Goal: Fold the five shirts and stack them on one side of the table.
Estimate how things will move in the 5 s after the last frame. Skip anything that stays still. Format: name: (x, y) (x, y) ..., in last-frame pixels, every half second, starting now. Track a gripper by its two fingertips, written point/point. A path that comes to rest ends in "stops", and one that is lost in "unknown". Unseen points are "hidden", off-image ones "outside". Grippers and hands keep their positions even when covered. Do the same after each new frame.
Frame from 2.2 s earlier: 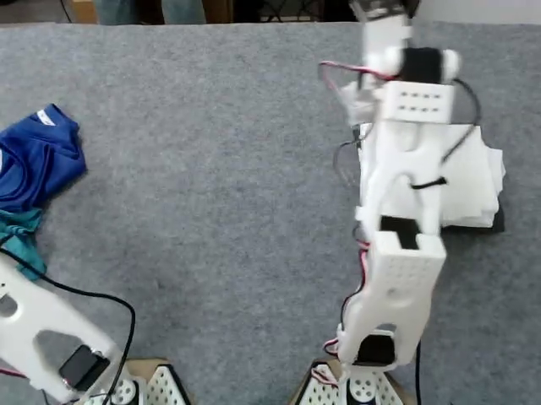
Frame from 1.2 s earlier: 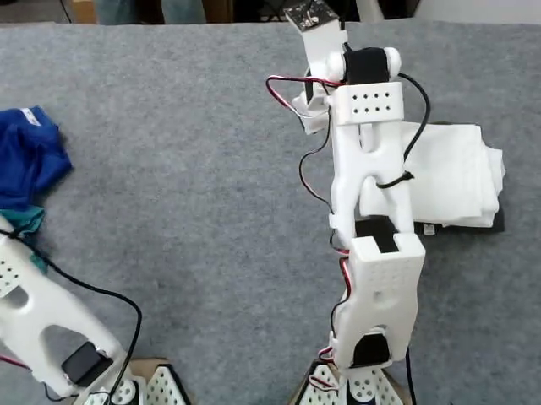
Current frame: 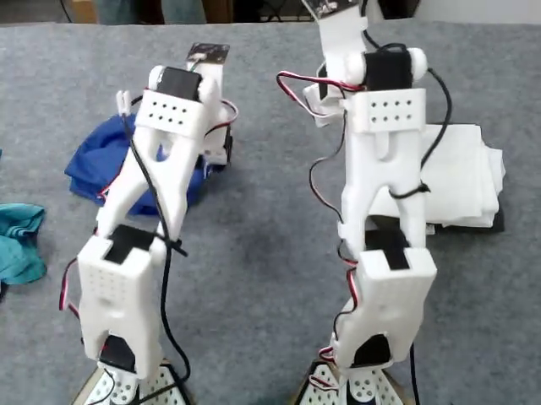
blue printed T-shirt: (138, 162) (140, 162) (143, 162) (174, 176) (213, 194) (244, 208) stops
left gripper: (196, 169)/(222, 169) (61, 159)/(95, 155) (32, 186)/(65, 178) (29, 193)/(59, 184) (22, 191)/(51, 183) (37, 187)/(64, 178) (135, 174)/(158, 165) (200, 170)/(222, 164) (200, 179)/(218, 174) (202, 185)/(218, 182) (197, 186)/(211, 183)
right gripper: (330, 122)/(351, 119) (228, 153)/(249, 144) (205, 170)/(218, 164) (235, 180)/(248, 173) (271, 189)/(288, 181) (312, 179)/(331, 172) (365, 113)/(387, 112) (397, 110)/(418, 112) stops

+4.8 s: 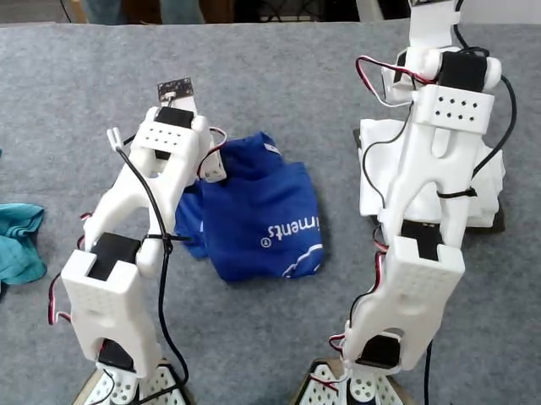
blue printed T-shirt: (244, 208) (244, 208) (244, 208) (244, 208) (242, 208) (225, 198) (158, 164) (103, 160) (102, 162) (103, 165) (107, 166)
left gripper: (197, 184)/(211, 181) (198, 189)/(211, 186) (205, 190)/(213, 188) (211, 190)/(218, 189) (203, 180)/(209, 179) (161, 158)/(168, 157) (45, 114)/(51, 112) outside outside outside outside
right gripper: (397, 110)/(418, 112) (397, 110)/(418, 112) (397, 110)/(418, 112) (397, 110)/(418, 112) (396, 110)/(417, 112) (385, 111)/(407, 113) (328, 128)/(349, 124) (219, 177)/(239, 163) (167, 191)/(182, 173) (176, 185)/(186, 173) (211, 176)/(222, 163)

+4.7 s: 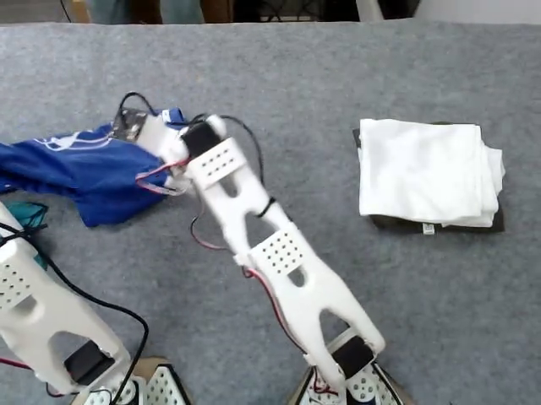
blue printed T-shirt: (103, 166) (108, 166) (110, 165) (110, 168) (134, 159) (159, 160) (181, 166) stops
left gripper: outside outside outside outside (12, 107)/(19, 105) (48, 111)/(56, 108) (98, 116)/(107, 113) (92, 121)/(123, 111) (81, 117)/(121, 103) (83, 128)/(119, 112) (86, 141)/(118, 123)
right gripper: (178, 183)/(188, 173) (227, 172)/(240, 157) (208, 185)/(219, 165) (198, 184)/(204, 173) (257, 161)/(262, 155) (296, 163)/(301, 157) (320, 175)/(326, 169) (320, 179)/(334, 162) (307, 175)/(327, 162) (305, 172)/(324, 160) (304, 169)/(322, 159)

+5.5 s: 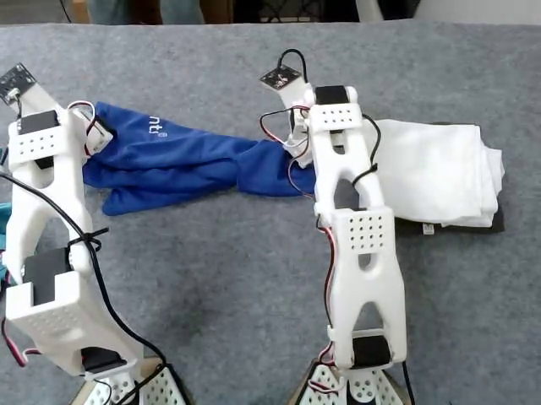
blue printed T-shirt: (184, 163) (184, 163) (184, 163) (182, 162) (177, 161) (173, 160) (172, 160) (172, 160) (169, 160) (166, 159) (162, 159)
left gripper: (89, 154)/(116, 134) (92, 155)/(116, 137) (98, 157)/(116, 143) (98, 157)/(109, 148) (86, 153)/(95, 147) (75, 152)/(81, 147) (70, 153)/(77, 149) (70, 152)/(77, 148) (68, 151)/(75, 147) (64, 149)/(71, 145) (61, 148)/(68, 143)
right gripper: (303, 166)/(320, 157) (303, 166)/(320, 157) (303, 166)/(320, 157) (300, 164)/(317, 155) (293, 159)/(312, 149) (288, 153)/(309, 143) (291, 167)/(314, 157) (289, 191)/(310, 182) (288, 182)/(305, 175) (292, 156)/(304, 151) (296, 129)/(303, 127)

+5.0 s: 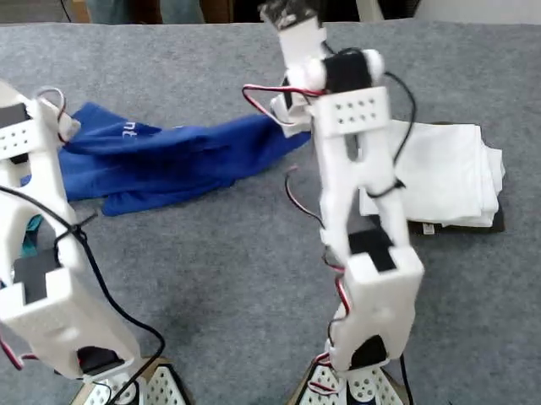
blue printed T-shirt: (162, 159) (197, 121) (232, 113) (245, 160) (231, 181) (210, 170) (205, 172) (213, 211) (199, 164) (189, 144) (198, 166)
left gripper: (61, 148)/(68, 143) (34, 43)/(45, 41) outside (0, 190)/(0, 184) (0, 183)/(0, 177) (0, 178)/(0, 173) (0, 204)/(0, 197) (1, 211)/(4, 207) (10, 127)/(22, 123) (32, 88)/(43, 85) (65, 145)/(73, 141)
right gripper: (296, 129)/(303, 127) (343, 37)/(355, 36) (436, 0)/(456, 0) (475, 22)/(503, 21) (435, 27)/(464, 25) (392, 18)/(418, 12) (385, 38)/(416, 26) (352, 57)/(382, 45) (277, 3)/(290, 0) (271, 12)/(283, 10) (278, 63)/(287, 59)

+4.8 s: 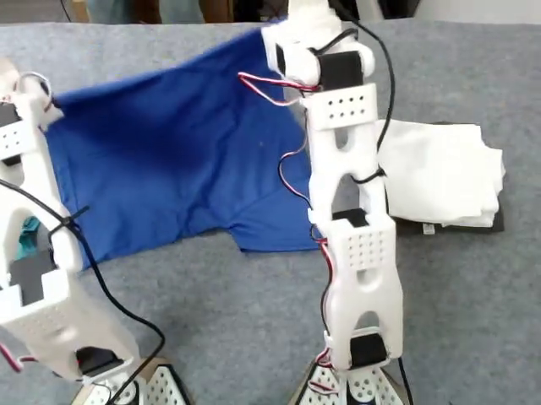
blue printed T-shirt: (193, 156) (205, 181) (205, 186) (205, 191) (203, 193) (200, 195) (200, 195) (202, 193) (204, 183) stops
left gripper: (49, 105)/(57, 101) (90, 203)/(97, 200) (89, 225)/(97, 221) (88, 246)/(96, 243) (82, 255)/(93, 251) (59, 257)/(79, 248) (61, 234)/(84, 223) (81, 196)/(102, 183) (77, 192)/(97, 179) (58, 199)/(80, 184) (46, 196)/(69, 183)
right gripper: (272, 30)/(282, 25) (287, 112)/(295, 109) (297, 163)/(306, 159) (308, 214)/(316, 210) (311, 236)/(323, 230) (309, 233)/(327, 222) (296, 198)/(317, 188) (275, 143)/(298, 135) (284, 139)/(306, 131) (286, 138)/(306, 128) (298, 188)/(309, 168)

